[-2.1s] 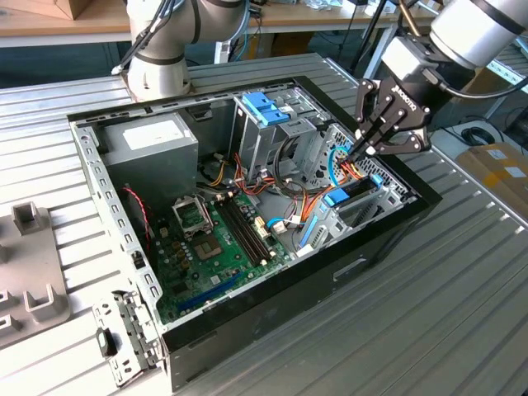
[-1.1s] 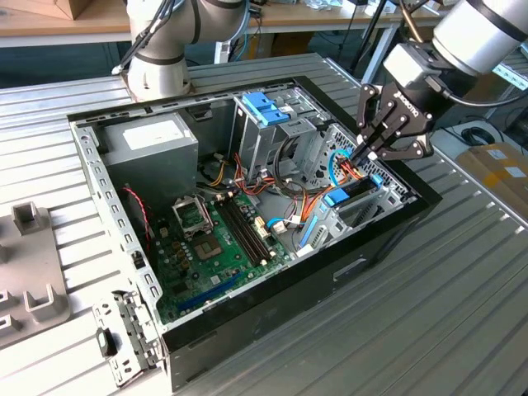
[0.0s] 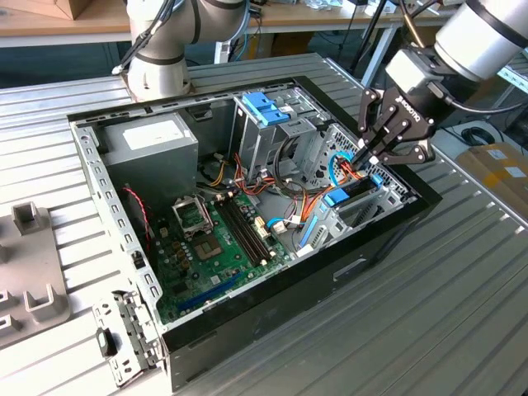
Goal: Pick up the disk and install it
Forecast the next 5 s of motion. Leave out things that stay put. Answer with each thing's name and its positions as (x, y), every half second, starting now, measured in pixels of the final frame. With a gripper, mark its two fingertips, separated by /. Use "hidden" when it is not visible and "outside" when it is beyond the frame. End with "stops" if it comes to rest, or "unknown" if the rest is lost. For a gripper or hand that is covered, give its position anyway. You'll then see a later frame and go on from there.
gripper: (358, 161)/(360, 164) (358, 163)/(360, 166) (358, 164)/(361, 167) (359, 166)/(361, 169) (361, 172)/(363, 176) stops

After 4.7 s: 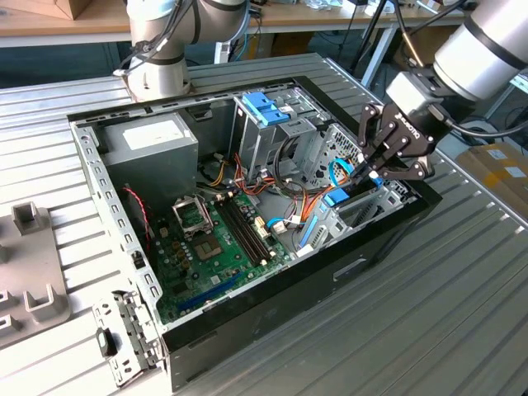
gripper: (358, 175)/(360, 178) (358, 175)/(360, 178) (357, 176)/(360, 179) (357, 176)/(360, 180) (359, 175)/(361, 178) (360, 177)/(362, 180) (360, 176)/(362, 180) (359, 176)/(361, 179) (347, 179)/(350, 183) stops

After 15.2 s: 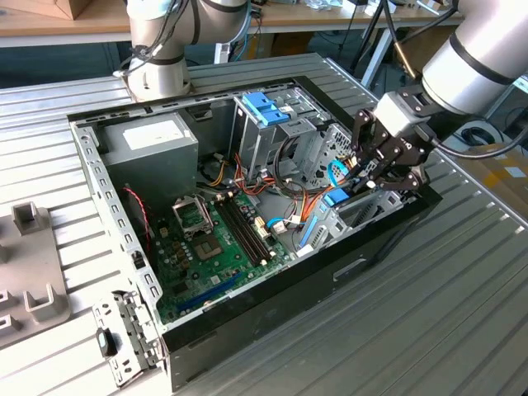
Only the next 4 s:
gripper: (355, 177)/(363, 187) (357, 174)/(365, 184) (359, 171)/(367, 181) (361, 167)/(369, 178) (363, 164)/(371, 174) (363, 163)/(371, 173) (373, 166)/(373, 166) stops

